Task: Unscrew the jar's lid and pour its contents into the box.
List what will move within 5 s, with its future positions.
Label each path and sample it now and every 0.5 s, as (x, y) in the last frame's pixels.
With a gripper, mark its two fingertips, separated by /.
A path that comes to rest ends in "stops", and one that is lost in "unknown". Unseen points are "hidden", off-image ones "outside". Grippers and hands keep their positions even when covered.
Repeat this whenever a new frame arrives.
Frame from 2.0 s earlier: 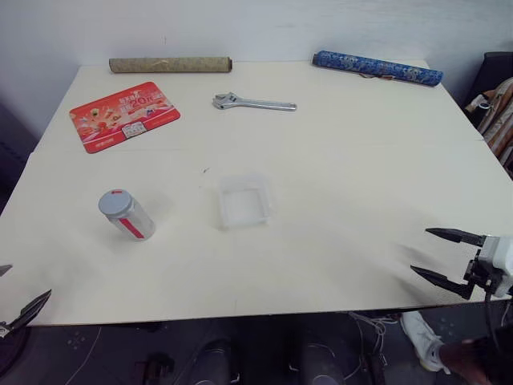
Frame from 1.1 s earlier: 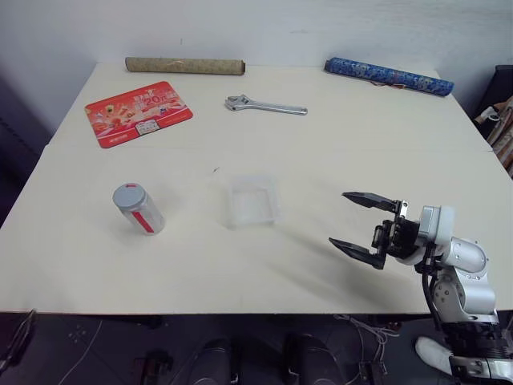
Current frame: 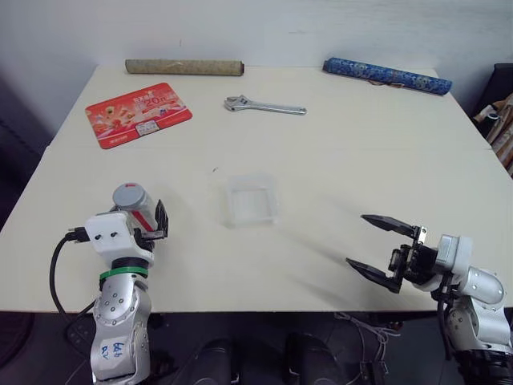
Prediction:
silver jar with red label: (140, 211) (144, 208) (141, 176) (223, 184) (230, 191) (237, 203) (243, 216) (241, 203) (248, 197) (248, 196) (245, 193)
round gray lid: (129, 197) (135, 192) (126, 160) (218, 163) (227, 171) (234, 185) (242, 199) (240, 182) (248, 175) (247, 174) (244, 171)
left gripper: (117, 204)/(159, 199) (128, 195)/(160, 190) (133, 159)/(163, 167) (227, 163)/(243, 192) (233, 171)/(248, 202) (241, 181)/(255, 217) (250, 195)/(263, 232) (248, 182)/(264, 214) (253, 175)/(271, 205) (253, 174)/(270, 203) (249, 171)/(267, 201)
right gripper: (361, 216)/(345, 258) (361, 205)/(341, 247) (330, 172)/(310, 212) (238, 127)/(219, 174) (232, 141)/(213, 185) (226, 162)/(224, 202) (230, 174)/(239, 215) (240, 134)/(238, 185) (228, 135)/(215, 183) (234, 138)/(225, 184) (252, 145)/(247, 188)

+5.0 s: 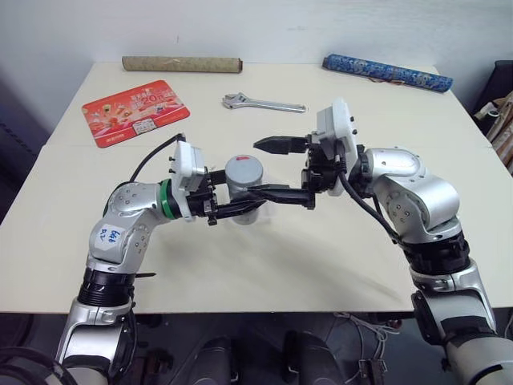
silver jar with red label: (245, 193) (248, 195) (249, 197) (249, 198) (248, 198) (248, 199) (245, 198) (238, 195) (218, 187) (199, 161) (199, 136)
round gray lid: (244, 171) (247, 174) (249, 175) (249, 176) (248, 176) (247, 177) (254, 174) (290, 153) (346, 178) (370, 214) (374, 217)
left gripper: (249, 171)/(267, 201) (253, 174)/(270, 205) (254, 175)/(272, 206) (254, 176)/(271, 206) (253, 176)/(271, 207) (252, 177)/(269, 207) (250, 178)/(267, 207) (244, 175)/(260, 205) (224, 168)/(240, 195) (204, 145)/(221, 165) (201, 126)/(226, 149)
right gripper: (252, 145)/(247, 188) (261, 146)/(258, 189) (237, 133)/(223, 178) (228, 135)/(215, 181) (227, 143)/(216, 188) (233, 147)/(225, 192) (242, 148)/(236, 189) (279, 134)/(272, 160) (340, 164)/(329, 182) (380, 192)/(358, 210) (325, 181)/(313, 220)

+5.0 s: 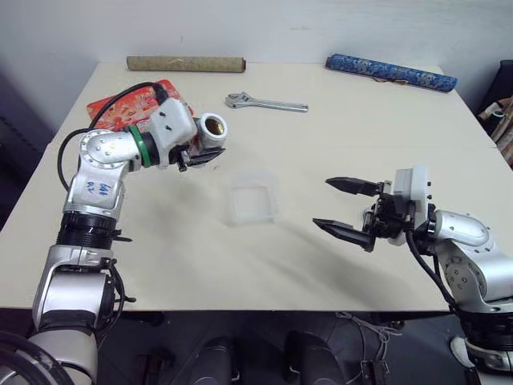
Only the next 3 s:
silver jar with red label: (199, 136) (228, 133) (243, 139) (217, 136) (161, 140) (125, 169) (90, 198)
left gripper: (201, 126)/(226, 149) (232, 129)/(251, 130) (254, 144)/(267, 144) (221, 138)/(239, 142) (154, 135)/(181, 143) (115, 169)/(146, 174) (76, 203)/(111, 205)
right gripper: (325, 181)/(313, 220) (330, 188)/(314, 222) (329, 188)/(311, 221) (325, 188)/(308, 224) (330, 192)/(314, 233) (349, 203)/(330, 243) (367, 214)/(346, 253)

